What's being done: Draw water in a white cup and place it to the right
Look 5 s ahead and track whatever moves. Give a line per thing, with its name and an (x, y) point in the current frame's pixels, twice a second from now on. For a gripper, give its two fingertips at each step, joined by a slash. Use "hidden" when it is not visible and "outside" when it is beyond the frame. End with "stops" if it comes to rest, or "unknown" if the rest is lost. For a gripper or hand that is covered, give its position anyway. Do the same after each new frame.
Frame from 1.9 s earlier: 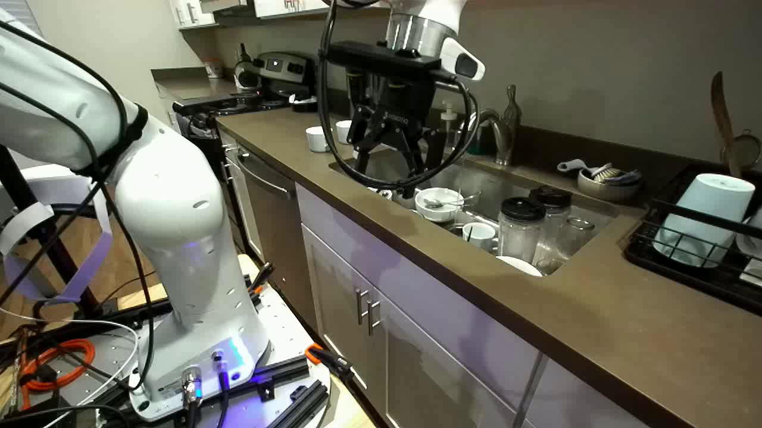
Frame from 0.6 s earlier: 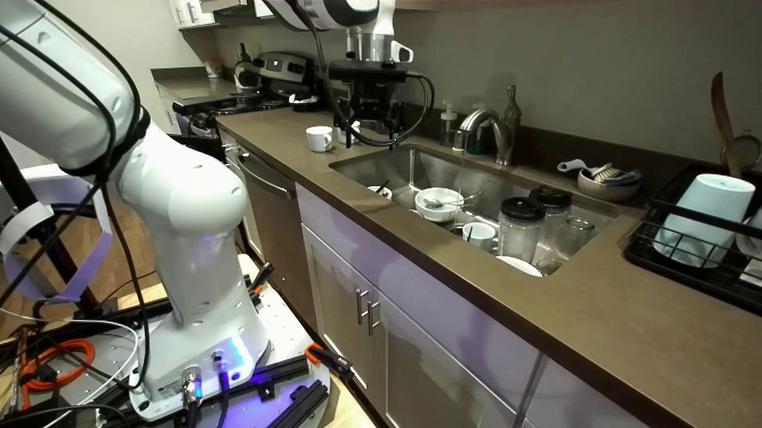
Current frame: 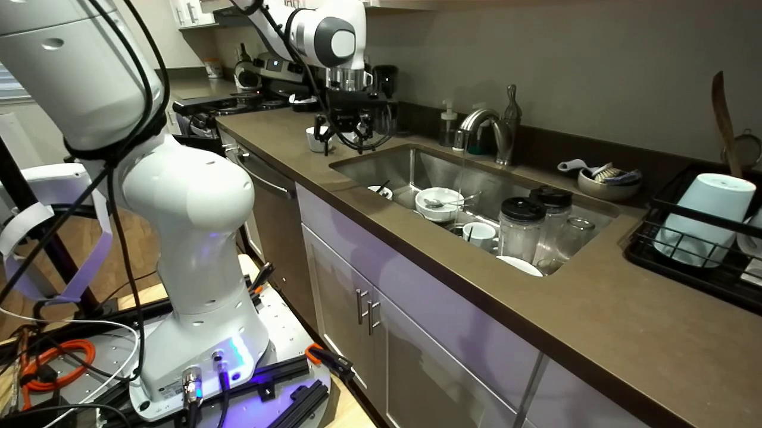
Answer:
gripper: (359, 153)/(328, 155) (350, 152)/(324, 155) (354, 153)/(329, 156) (352, 149)/(327, 151) (353, 149)/(328, 152) (358, 147)/(335, 149) (349, 144)/(327, 147) (350, 141)/(327, 146) (348, 142)/(325, 147) (336, 143)/(313, 148) (337, 140)/(317, 145)

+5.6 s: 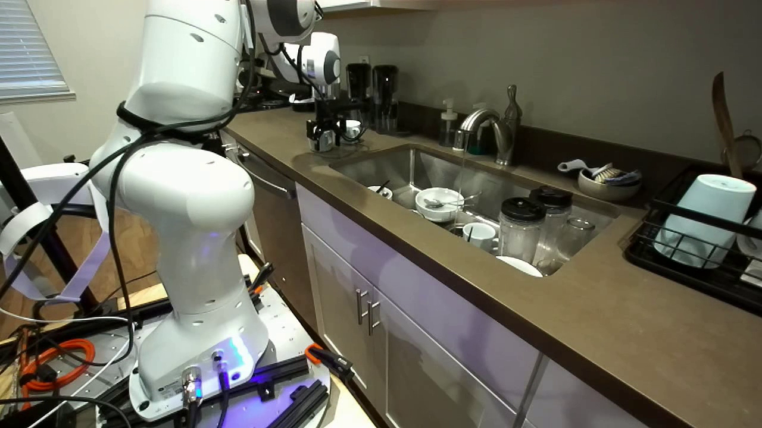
white cup: (319, 139) (319, 139) (320, 138) (320, 138) (321, 138) (331, 138) (351, 142) (367, 150) (375, 158) (376, 161) (383, 160)
gripper: (338, 145)/(319, 150) (337, 144)/(326, 146) (333, 145)/(330, 146) (333, 146)/(330, 146) (332, 145)/(329, 146) (344, 143)/(340, 143) (364, 149)/(360, 149) (376, 158)/(371, 158) (381, 169)/(376, 169) stops

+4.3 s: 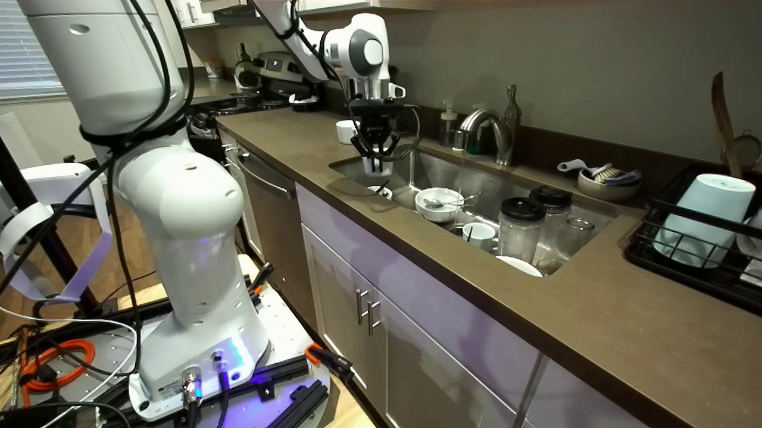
white cup: (377, 162) (376, 160) (392, 159) (413, 163) (432, 173) (443, 179) (450, 178) (456, 176) (462, 177) stops
gripper: (381, 171)/(376, 171) (375, 170)/(370, 170) (388, 167)/(384, 167) (407, 167)/(404, 167) (421, 183)/(417, 183) (435, 193)/(431, 192) (438, 190)/(435, 189) (447, 189)/(443, 187) stops

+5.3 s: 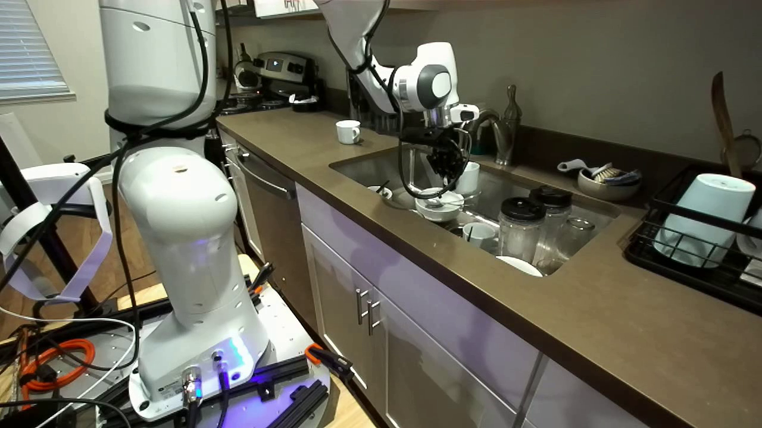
white cup: (462, 177) (462, 177) (462, 177) (462, 177) (462, 177) (462, 177) (462, 179) (463, 180) (464, 181) (489, 189) (523, 201)
gripper: (452, 190)/(448, 189) (452, 190)/(448, 189) (452, 190)/(448, 189) (452, 190)/(448, 189) (452, 190)/(448, 189) (452, 190)/(448, 189) (452, 190)/(448, 189) (447, 198)/(444, 197) (447, 192)/(443, 191) (465, 192)/(461, 191) (497, 212)/(493, 210)

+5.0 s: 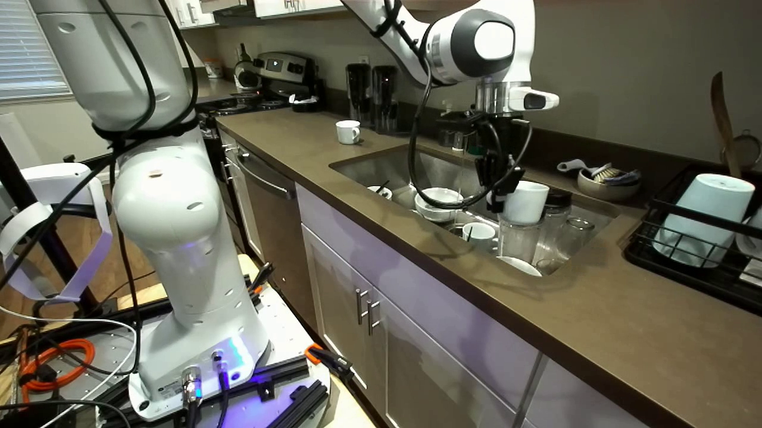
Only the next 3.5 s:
white cup: (523, 201) (547, 220) (579, 238) (614, 261) (642, 275) stops
gripper: (497, 212)/(493, 210) (516, 230)/(513, 227) (542, 247)/(539, 243) (571, 268)/(569, 263) (596, 281)/(593, 273) (616, 274)/(603, 249) (605, 220)/(581, 195) (546, 178)/(520, 164)

